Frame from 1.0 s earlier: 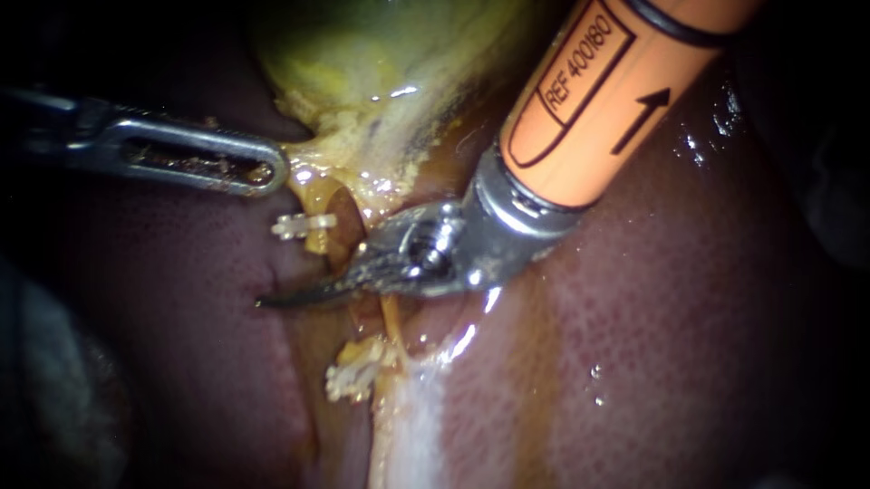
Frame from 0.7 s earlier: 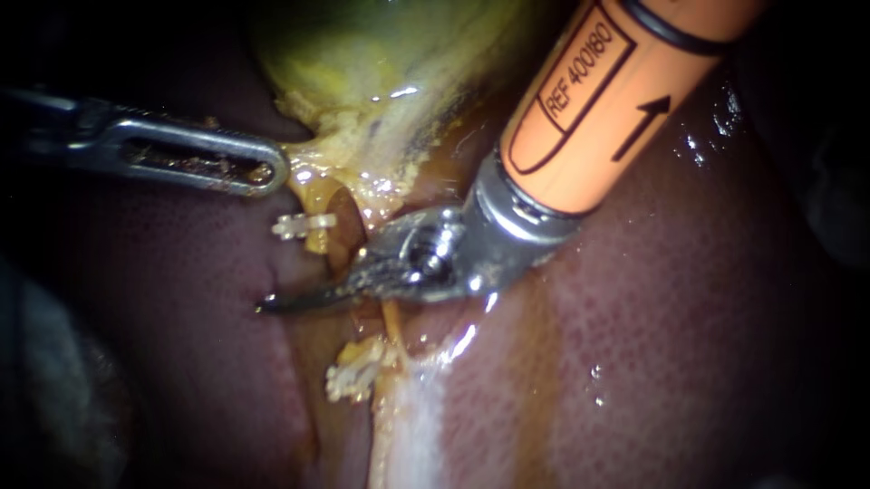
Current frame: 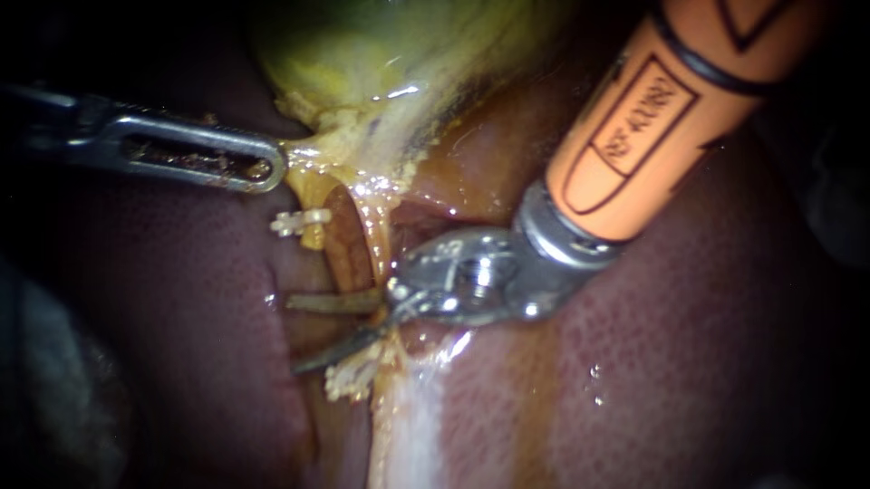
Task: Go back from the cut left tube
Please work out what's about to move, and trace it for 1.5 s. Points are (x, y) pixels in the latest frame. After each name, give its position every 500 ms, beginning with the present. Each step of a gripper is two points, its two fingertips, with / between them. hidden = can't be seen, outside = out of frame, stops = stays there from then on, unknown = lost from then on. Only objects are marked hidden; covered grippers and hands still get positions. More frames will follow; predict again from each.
left gripper (forceps): (284, 163)/(281, 171) (281, 163)/(279, 171) (284, 164)/(281, 173) (327, 188)/(324, 197)
right gripper (scissors): (284, 302)/(295, 369) (398, 283)/(412, 371) (525, 254)/(534, 342) (543, 231)/(550, 321)

